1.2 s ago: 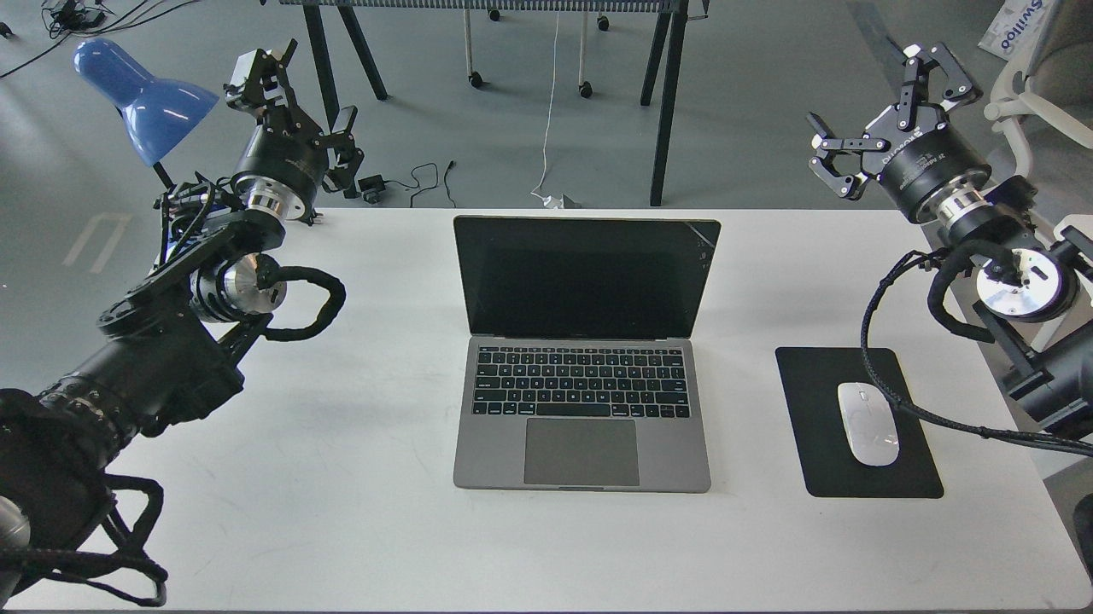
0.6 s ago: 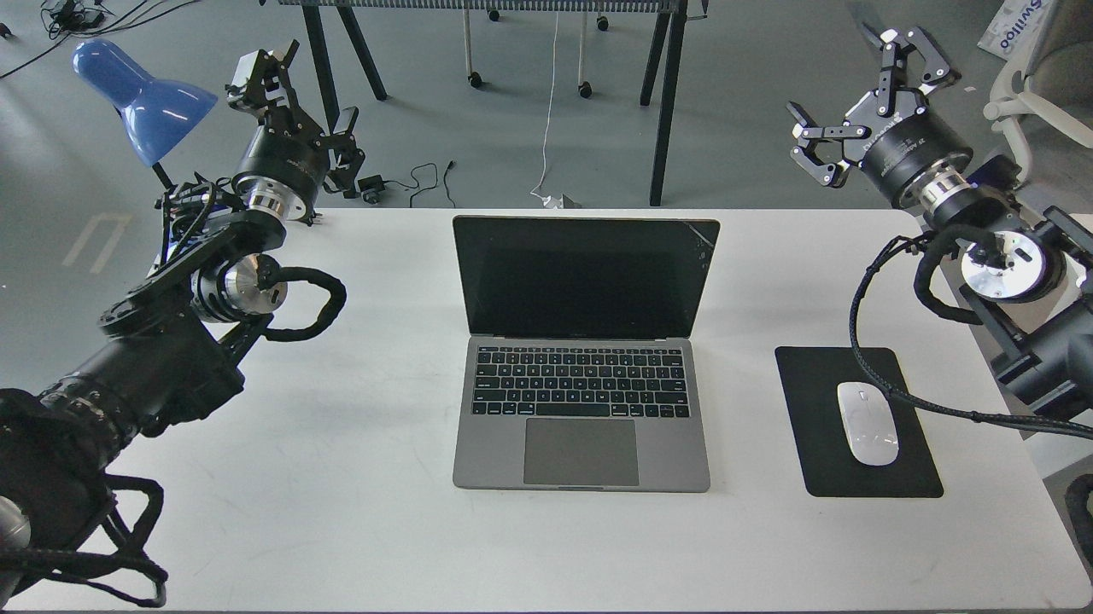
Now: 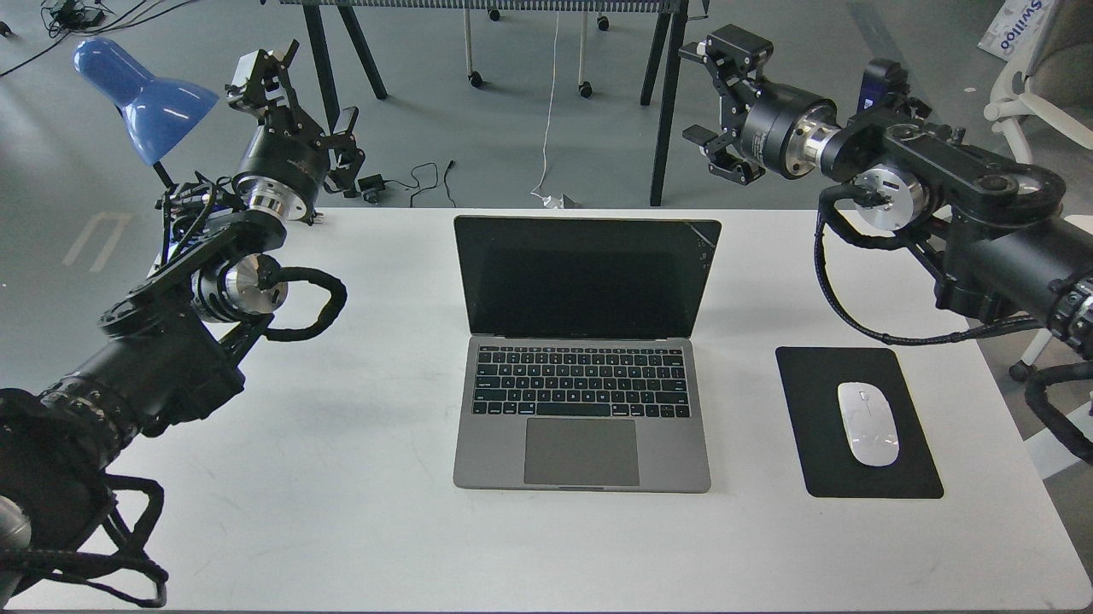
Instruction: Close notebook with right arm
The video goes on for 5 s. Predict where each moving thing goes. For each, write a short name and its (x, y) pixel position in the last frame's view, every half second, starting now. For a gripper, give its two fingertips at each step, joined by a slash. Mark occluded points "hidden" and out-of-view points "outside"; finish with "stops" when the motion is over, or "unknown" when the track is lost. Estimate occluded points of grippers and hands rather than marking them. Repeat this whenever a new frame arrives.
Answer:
grey laptop: (584, 353) (584, 354) (584, 363) (584, 379) (584, 400) (582, 408) stops
robot's right gripper: (684, 54)/(689, 128) (636, 90)/(653, 156) (618, 120)/(638, 182) (580, 172)/(609, 228) (575, 230)/(606, 287) (568, 342)/(604, 392) (590, 415)/(629, 458) (595, 426)/(634, 468) (600, 248)/(629, 299) outside/(737, 55) outside/(755, 76)

